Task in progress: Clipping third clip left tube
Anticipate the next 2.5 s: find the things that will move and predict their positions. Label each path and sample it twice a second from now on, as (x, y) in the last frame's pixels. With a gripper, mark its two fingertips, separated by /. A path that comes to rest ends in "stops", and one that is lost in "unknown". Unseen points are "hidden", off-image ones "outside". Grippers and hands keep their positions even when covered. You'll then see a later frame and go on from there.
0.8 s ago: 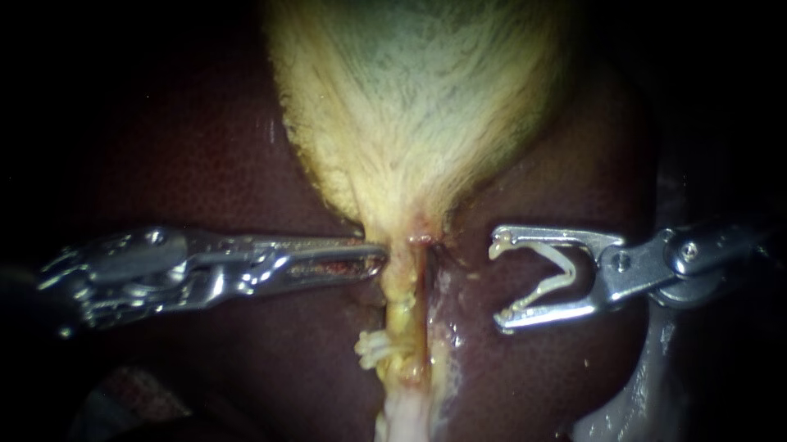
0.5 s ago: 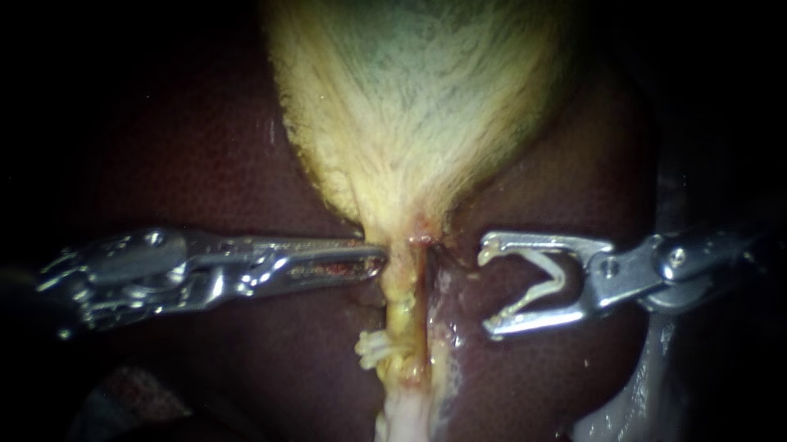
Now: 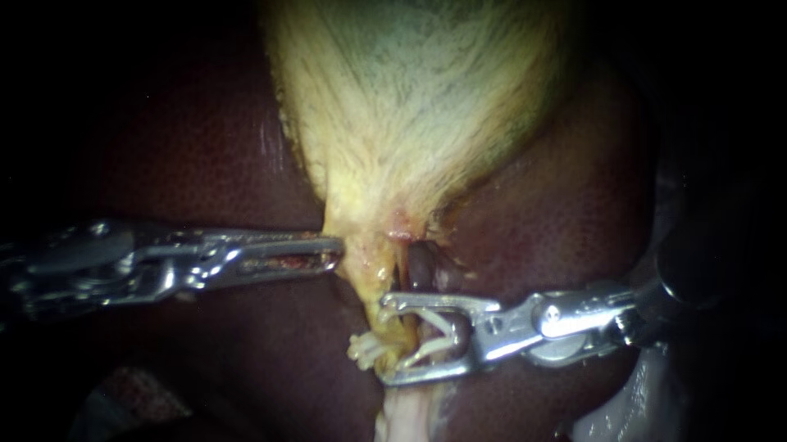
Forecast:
white surgical clip: (421, 338) (398, 332) (374, 337) (359, 340) (362, 322) (364, 312)
right gripper: (382, 301)/(384, 379) (372, 294)/(361, 370) (348, 301)/(339, 375) (320, 308)/(325, 381) (322, 297)/(326, 353) (323, 307)/(326, 325)

